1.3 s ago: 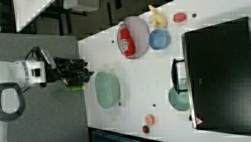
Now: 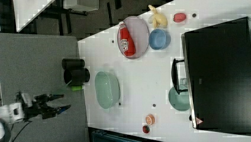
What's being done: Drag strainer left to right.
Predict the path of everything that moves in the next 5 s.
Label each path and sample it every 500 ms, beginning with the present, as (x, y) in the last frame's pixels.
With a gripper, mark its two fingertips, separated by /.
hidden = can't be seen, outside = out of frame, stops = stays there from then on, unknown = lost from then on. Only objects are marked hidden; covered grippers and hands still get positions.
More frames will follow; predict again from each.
green oval strainer: (107, 90) (107, 90) (107, 90) (107, 90) (107, 91) (111, 91) (116, 91) (123, 89) (132, 88) (140, 87) (147, 86)
black robot gripper: (64, 96)/(71, 106) (82, 91)/(87, 103) (92, 89)/(96, 102) (100, 87)/(103, 102) (108, 86)/(110, 102) (113, 84)/(116, 101) (119, 82)/(122, 100) (127, 80)/(129, 98) (137, 78)/(139, 97) (147, 76)/(148, 97) (154, 75)/(156, 97)

